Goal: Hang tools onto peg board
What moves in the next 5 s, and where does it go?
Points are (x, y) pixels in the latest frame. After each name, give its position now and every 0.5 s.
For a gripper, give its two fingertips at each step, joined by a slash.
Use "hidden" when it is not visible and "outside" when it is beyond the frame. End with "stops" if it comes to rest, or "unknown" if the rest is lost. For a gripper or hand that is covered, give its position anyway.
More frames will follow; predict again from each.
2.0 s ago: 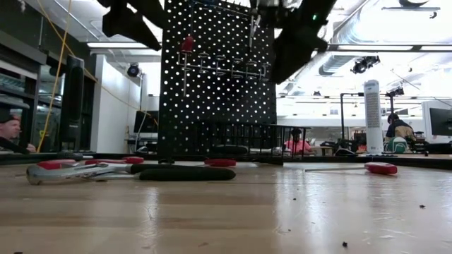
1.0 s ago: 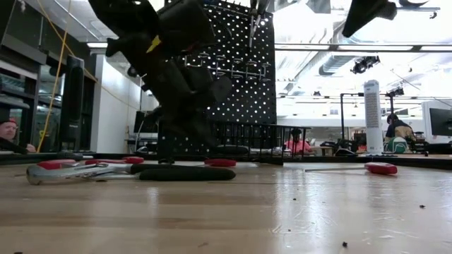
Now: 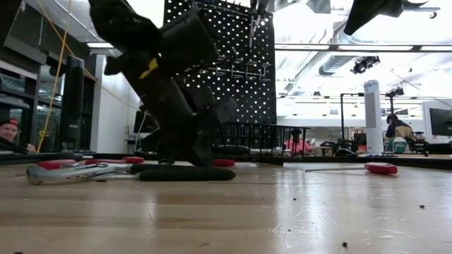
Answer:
red T-handle hex key: (130, 161) (130, 161) (130, 161) (130, 161) (129, 161) (124, 160) (116, 160) (108, 160) (108, 160) (108, 160) (112, 160)
black pegboard: (218, 80) (218, 80) (218, 80) (220, 81) (227, 83) stops
robot's left gripper: (207, 169)/(207, 169) (189, 118)/(189, 118) (149, 93)/(149, 93) (128, 126)/(128, 126) (141, 140)/(141, 140) (133, 149)/(133, 149) (139, 154)/(139, 154) (111, 120)/(111, 120) (93, 141)/(100, 140) (82, 168)/(87, 169) (107, 147)/(107, 147)
robot's right gripper: (347, 34)/(347, 34) (332, 55)/(332, 55) (298, 81)/(298, 81) (297, 85)/(297, 85) (297, 85)/(297, 85) (298, 83)/(298, 83) (299, 82)/(299, 82) (299, 81)/(299, 81) (301, 80)/(301, 80) stops

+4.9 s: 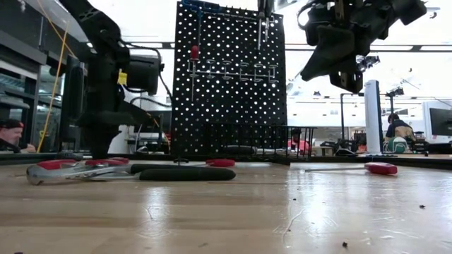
red T-handle hex key: (113, 160) (110, 159) (110, 160) (112, 161) (118, 160) (141, 159) (140, 161) (138, 162) (214, 167) (273, 172) (273, 172)
red T-handle hex key: (215, 163) (215, 163) (215, 163) (215, 163) (215, 163) (215, 163) (215, 163) (215, 163) (222, 163) (226, 163) (226, 163)
robot's left gripper: (101, 156)/(101, 156) (116, 123)/(116, 123) (102, 143)/(101, 143) (96, 166)/(88, 168) (92, 170)/(92, 170) (139, 136)/(139, 136) (142, 120)/(142, 120) (125, 155)/(125, 155) (185, 143)/(185, 143) (197, 54)/(197, 54) outside
robot's right gripper: (303, 78)/(303, 78) (304, 69)/(304, 69) (305, 69)/(305, 69) (305, 69)/(305, 69) (306, 70)/(306, 70) (306, 68)/(306, 68) (288, 37)/(288, 37) (274, 47)/(274, 47) (283, 47)/(283, 47) (263, 39)/(263, 39) (261, 83)/(264, 95)

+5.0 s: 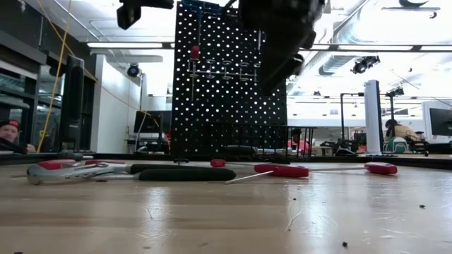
red T-handle hex key: (273, 172) (273, 172) (275, 172) (289, 173) (301, 174) (290, 126) (264, 40) hidden hidden hidden hidden
robot's right gripper: (261, 83)/(264, 95) (280, 95)/(317, 104) (261, 153)/(295, 162) (283, 196)/(315, 200) (326, 198)/(327, 198) (310, 131)/(310, 131) (281, 46)/(281, 46) outside outside outside outside

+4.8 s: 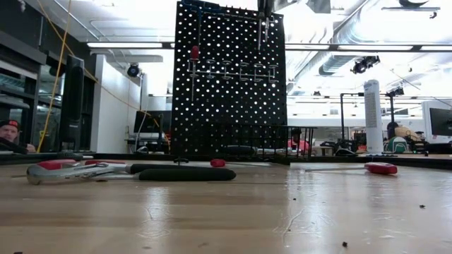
robot's left gripper: outside outside outside outside (217, 1)/(217, 1) outside outside outside outside outside outside

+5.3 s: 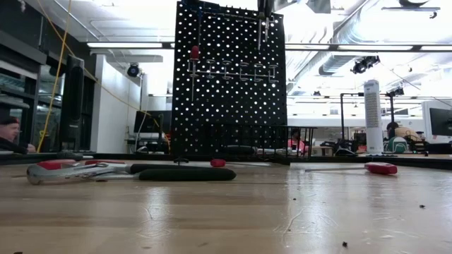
red T-handle hex key: hidden hidden hidden hidden hidden (218, 38) (209, 61) (207, 65) stops
robot's left gripper: outside (196, 6)/outside (171, 22)/(171, 22) (168, 12)/(168, 12) (169, 10)/(169, 10) (169, 8)/(169, 8) (170, 7)/(170, 7) (168, 10)/(168, 10) (187, 30)/(187, 30) (202, 20)/(202, 20) (203, 25)/(203, 25)
robot's right gripper: outside outside outside (226, 9)/(228, 10) (220, 19)/(223, 20) (217, 31)/(219, 32) (210, 32)/(224, 39) (233, 1)/(247, 14) (337, 79)/(340, 86) (367, 154)/(358, 153) (374, 187)/(370, 184)

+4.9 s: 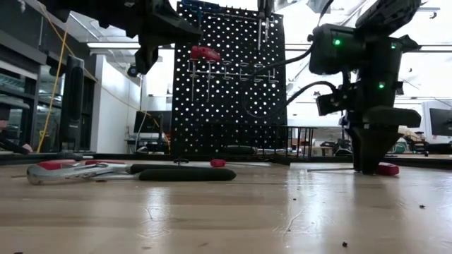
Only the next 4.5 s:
red T-handle hex key: (368, 169) (366, 141) (278, 3) hidden hidden hidden hidden (197, 143) (187, 165) (175, 193)
robot's left gripper: (202, 25)/(202, 25) outside outside outside outside outside outside outside outside (188, 12)/(188, 12)
robot's right gripper: (370, 184)/(363, 179) (362, 148)/(362, 148) outside outside outside outside outside outside outside outside/(268, 13)

